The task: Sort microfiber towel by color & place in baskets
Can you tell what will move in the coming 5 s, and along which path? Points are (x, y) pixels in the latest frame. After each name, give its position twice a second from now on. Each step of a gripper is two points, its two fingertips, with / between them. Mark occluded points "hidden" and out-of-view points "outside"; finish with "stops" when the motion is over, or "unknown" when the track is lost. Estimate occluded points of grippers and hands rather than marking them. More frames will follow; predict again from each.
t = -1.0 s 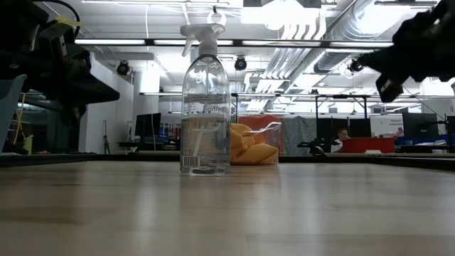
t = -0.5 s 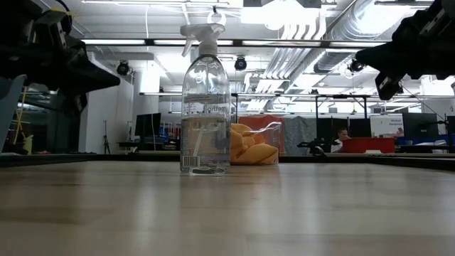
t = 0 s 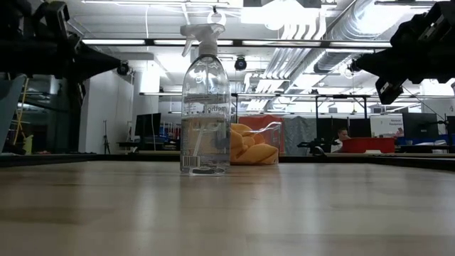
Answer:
robot's left gripper: (120, 65)/(120, 65) (120, 65)/(120, 65) (120, 65)/(120, 65) (118, 62)/(118, 62) (104, 50)/(104, 50) stops

